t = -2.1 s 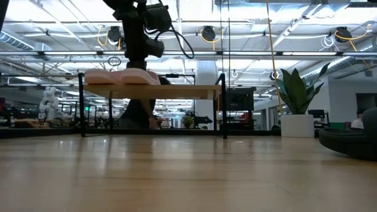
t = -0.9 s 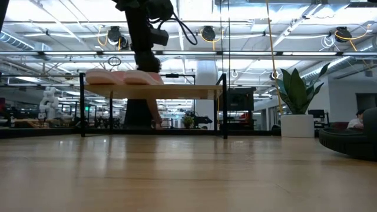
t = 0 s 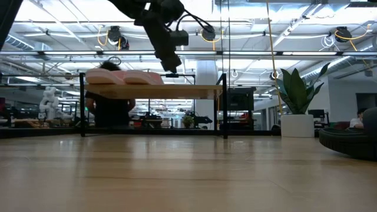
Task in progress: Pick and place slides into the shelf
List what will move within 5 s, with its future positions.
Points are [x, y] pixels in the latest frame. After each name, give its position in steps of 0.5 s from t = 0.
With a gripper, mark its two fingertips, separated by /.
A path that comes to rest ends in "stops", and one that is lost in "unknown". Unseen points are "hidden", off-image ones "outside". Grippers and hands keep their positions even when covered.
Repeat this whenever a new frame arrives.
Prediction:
robot's left gripper: [175, 69]/[177, 71] [173, 74]/[174, 77] [165, 78]/[166, 81] [160, 77]/[161, 80] [175, 42]/[177, 45] [132, 17]/[134, 19] [129, 0]/outside [141, 5]/[146, 4] [147, 13]/[151, 12] stops

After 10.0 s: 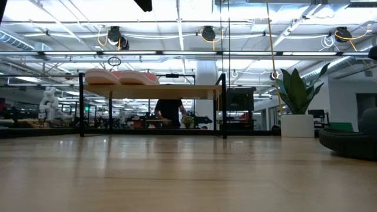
black slide sandal: [365, 134] [361, 134] [358, 133] [352, 127] [348, 105] [314, 76] [261, 44] [215, 23] [203, 46] [196, 61] [198, 67]
robot's left gripper: [147, 12]/[150, 12] [147, 11]/[150, 11] [147, 9]/[151, 10] [148, 4]/[151, 5] [148, 4]/[151, 4] [147, 2]/[151, 3] [143, 7]/[146, 9] [126, 17]/[128, 20] [112, 19]/[115, 23] [123, 20]/[125, 23] [125, 20]/[127, 23]
robot's right gripper: outside outside outside outside [371, 95]/[371, 95] [324, 51]/[324, 51] [265, 18]/[265, 18] [211, 7]/[211, 7] [193, 34]/[193, 34] [194, 49]/[194, 49] [198, 54]/[198, 54]

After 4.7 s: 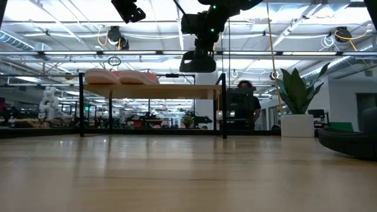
black slide sandal: [197, 62] [199, 69] [199, 74] [201, 75] [203, 77] stops
robot's right gripper: [197, 53]/[197, 53] [198, 60]/[198, 60] [198, 65]/[198, 65] [202, 72]/[202, 72] [204, 73]/[204, 73] [204, 75]/[205, 72] [204, 76]/[205, 71] [200, 75]/[202, 68] [200, 75]/[201, 67] [200, 76]/[201, 65] [200, 73]/[201, 61]

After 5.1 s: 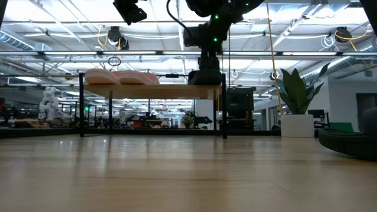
robot's left gripper: [127, 22]/[129, 25] [128, 23]/[130, 25] [128, 23]/[131, 26] [135, 23]/[137, 24] outside outside outside outside [175, 23]/[184, 20] [169, 29]/[178, 26] [162, 25]/[171, 21]
robot's right gripper: [200, 73]/[201, 60] [200, 67]/[199, 53] [196, 53]/[196, 37] outside outside outside outside outside outside outside outside

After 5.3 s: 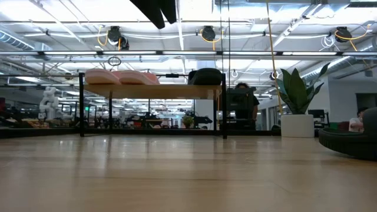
black slide sandal: [355, 137] [354, 137] [353, 138] [353, 109] [271, 37] [200, 4] [173, 6] [161, 16] [169, 33] [169, 47] [169, 59]
robot's left gripper: [164, 26]/[173, 23] [168, 32]/[177, 29] [168, 32]/[177, 30] [156, 31]/[165, 28] outside outside outside outside outside stops
robot's right gripper: outside outside outside outside outside outside outside [177, 12]/[177, 12] [180, 35]/[180, 35] [179, 51]/[179, 51] [181, 60]/[181, 60]

